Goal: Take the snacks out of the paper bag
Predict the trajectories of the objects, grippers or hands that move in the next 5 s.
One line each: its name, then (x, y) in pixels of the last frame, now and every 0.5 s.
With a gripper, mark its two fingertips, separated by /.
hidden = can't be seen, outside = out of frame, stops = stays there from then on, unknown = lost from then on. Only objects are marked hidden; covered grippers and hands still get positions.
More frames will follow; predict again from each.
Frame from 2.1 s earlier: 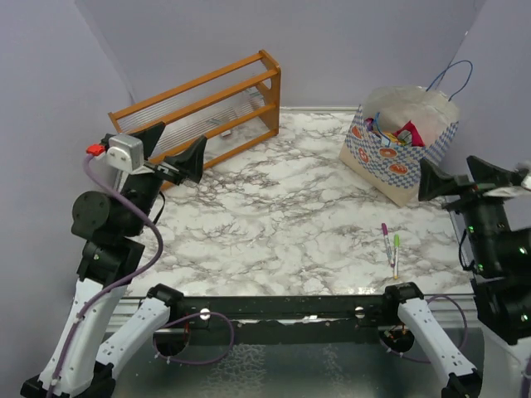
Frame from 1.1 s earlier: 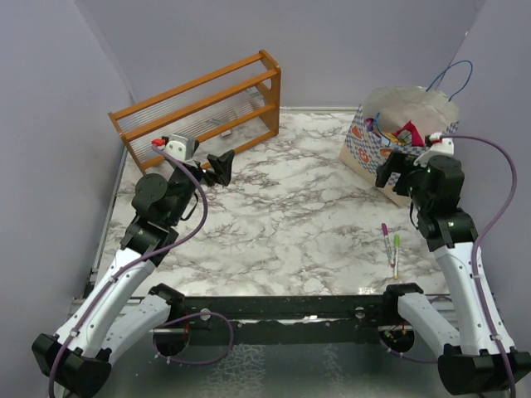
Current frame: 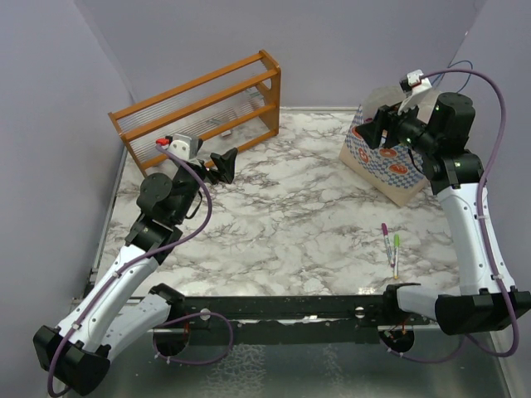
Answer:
blue checkered paper bag: (399, 143) (399, 143) (399, 143) (399, 143) (399, 143) (391, 151) (372, 170) (356, 183) (352, 185) stops
pink-capped marker: (387, 245) (387, 245) (387, 245) (387, 245) (387, 245) (386, 248) (381, 255) (371, 265) stops
red chip packet: hidden hidden (408, 138) (408, 138) hidden hidden (383, 169) hidden (364, 181) stops
blue snack packet: hidden hidden hidden (386, 141) hidden hidden (360, 174) (339, 188) (334, 187) stops
purple snack packet: hidden hidden (370, 126) hidden hidden hidden hidden hidden hidden (319, 167) (319, 167)
left gripper: (207, 146)/(237, 148) (207, 145)/(236, 148) (207, 145)/(237, 148) (208, 145)/(238, 148) (209, 145)/(238, 148) (209, 145)/(238, 148) (210, 145)/(239, 148) (211, 147)/(240, 150) (213, 148)/(241, 152) (219, 153)/(247, 157) (230, 161)/(259, 166)
right gripper: (356, 128)/(371, 148) (354, 133)/(375, 150) (347, 140)/(370, 156) (367, 120)/(378, 141) (340, 138)/(362, 151) (330, 151)/(357, 163) (310, 171)/(340, 180) (294, 180)/(321, 193) (329, 154)/(350, 167) (382, 130)/(400, 133) (400, 119)/(412, 123)

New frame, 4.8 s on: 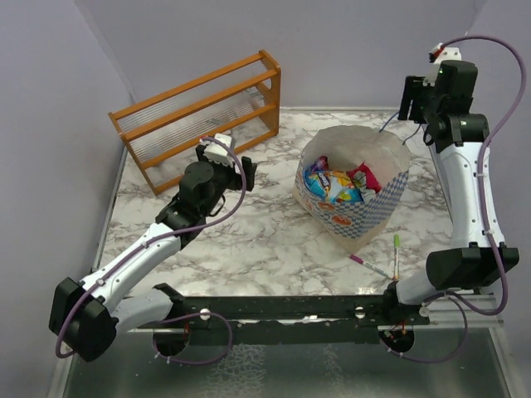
blue checkered paper bag: (352, 185) (352, 185) (352, 176) (352, 168) (348, 178) (348, 178) (348, 178) (348, 178) (348, 179) (346, 184) (347, 179)
red chip packet: (363, 181) (363, 181) (365, 170) (368, 158) (365, 162) (364, 163) (365, 164) (366, 165) (366, 166) (364, 169) (361, 164)
blue snack packet: (334, 187) (334, 187) (337, 182) (340, 177) (338, 187) (339, 190) (340, 192) (341, 192) (341, 193) (339, 196) (336, 196)
purple snack packet: (319, 167) (319, 167) (319, 161) (320, 154) hidden hidden hidden hidden hidden hidden hidden
left gripper: (226, 159)/(255, 163) (237, 164)/(265, 169) (246, 152)/(272, 157) (254, 139)/(279, 144) (320, 155)/(337, 167) (351, 163)/(366, 173) (359, 155)/(372, 164) (363, 156)/(374, 166) (361, 153)/(370, 161) (355, 151)/(361, 156) (354, 139)/(359, 144)
right gripper: (400, 119)/(416, 122) (400, 119)/(407, 125) (387, 103)/(392, 108) (374, 87)/(378, 90) (370, 93)/(373, 96) (369, 95)/(373, 98) (369, 95)/(373, 98) (369, 95)/(373, 99) (371, 99)/(374, 103) (372, 104)/(376, 107) (386, 99)/(389, 103)

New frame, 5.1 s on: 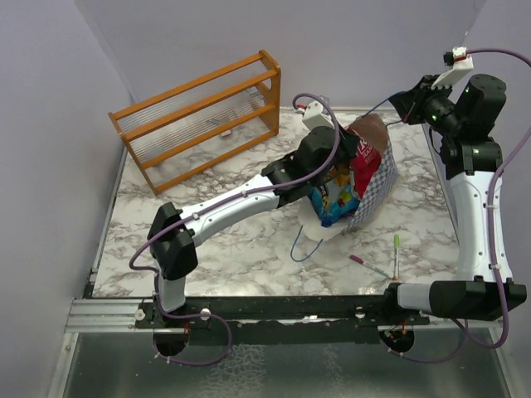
blue checkered paper bag: (348, 178) (356, 168) (364, 161) (359, 163) (360, 164) (362, 161) (352, 173) (346, 192) stops
red chip packet: (360, 163) (333, 158) (291, 157) (239, 182) (249, 196) (262, 164) (236, 190) (228, 190) stops
blue snack packet: (335, 196) (341, 187) (345, 178) (341, 180) (342, 180) (347, 176) (339, 184) (332, 198) stops
purple snack packet: hidden hidden hidden (325, 154) (325, 153) (328, 150) (322, 157) (321, 169) hidden hidden hidden
green snack packet: hidden hidden (353, 169) (350, 170) (350, 170) (353, 168) (348, 172) (344, 182) stops
left gripper: (354, 137)/(358, 142) (338, 123)/(341, 127) (286, 125)/(289, 129) (250, 149)/(253, 153) (247, 162)/(251, 164) (269, 139)/(272, 142) (222, 176)/(225, 182) (262, 173)/(280, 193) (310, 188)/(327, 205) (329, 198)/(343, 210) (325, 202)/(340, 213)
right gripper: (389, 98)/(392, 102) (397, 93)/(400, 97) (394, 102)/(397, 106) (385, 109)/(388, 112) (372, 117)/(375, 120) (367, 119)/(370, 123) (363, 123)/(366, 127) (361, 128)/(364, 132) (362, 124)/(365, 128) (365, 119)/(368, 122) (367, 114)/(371, 117)

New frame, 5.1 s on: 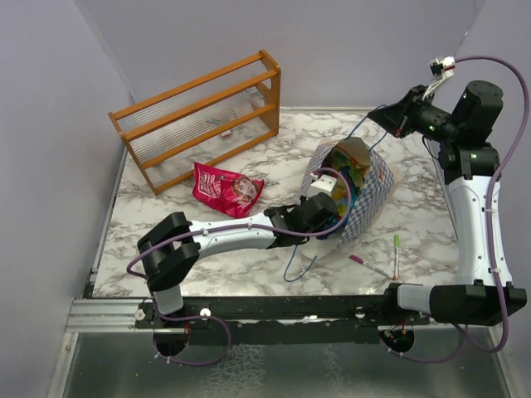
blue checkered paper bag: (348, 193) (348, 191) (348, 188) (348, 186) (347, 184) (348, 184) (349, 177) (356, 164) (353, 168) (349, 174) (346, 181)
blue snack packet: (334, 201) (335, 200) (333, 199) (332, 197) (335, 191) (341, 179) (309, 158) (240, 206) (222, 223) (209, 234) (206, 240)
purple snack packet: hidden hidden hidden (320, 165) (320, 160) hidden hidden (325, 154) (324, 156) (323, 159) (321, 163)
left gripper: (324, 202)/(339, 214) (338, 199)/(351, 209) (341, 201)/(352, 209) (344, 199)/(352, 205) (345, 183)/(350, 189) (338, 166)/(343, 171) (291, 157)/(294, 162) (240, 201)/(243, 206) (226, 213)/(232, 218) (222, 205)/(230, 220) (264, 186)/(276, 214)
right gripper: (368, 114)/(371, 117) (367, 113)/(371, 117) (367, 114)/(371, 118) (368, 114)/(372, 118) (369, 121)/(372, 124) (371, 124)/(374, 127) (375, 126)/(379, 129) (377, 127)/(381, 130) (378, 126)/(382, 129) (376, 127)/(380, 131) (371, 131)/(374, 135)

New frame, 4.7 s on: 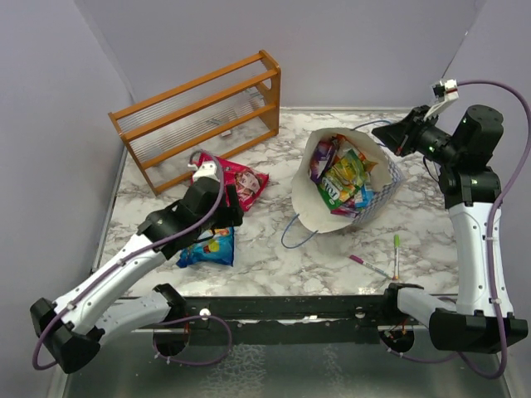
blue checkered paper bag: (346, 179) (347, 183) (348, 185) (349, 189) (349, 192) (350, 191) (350, 190) (350, 194) stops
purple snack packet: (321, 162) (320, 164) (320, 167) (321, 168) hidden hidden hidden hidden hidden (294, 198) (241, 196)
green snack packet: (342, 180) (341, 181) (343, 183) (345, 186) (346, 189) (346, 191) (346, 190) (342, 204) (339, 215) stops
orange snack packet: (349, 155) (348, 157) (348, 159) (348, 162) (348, 164) (349, 164) (349, 164) (342, 167) (338, 170) stops
left gripper: (231, 187)/(241, 218) (294, 184)/(308, 211) (329, 185)/(343, 203) (340, 177)/(355, 189) (338, 167)/(354, 178) (341, 161)/(358, 172) (344, 158)/(356, 167) (344, 172)/(352, 178) (335, 182)/(340, 187) (289, 186)/(293, 191) (236, 189)/(240, 193)

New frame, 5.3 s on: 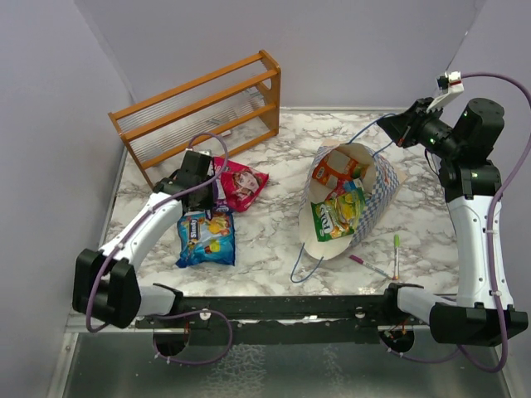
left gripper: (211, 184)/(214, 189) (211, 182)/(220, 200) (207, 173)/(236, 197) (308, 229)/(322, 257) (336, 216)/(348, 234) (350, 203)/(361, 216) (349, 185)/(361, 198) (347, 173)/(361, 185) (349, 172)/(362, 184) (348, 170)/(358, 179) (345, 168)/(353, 176)

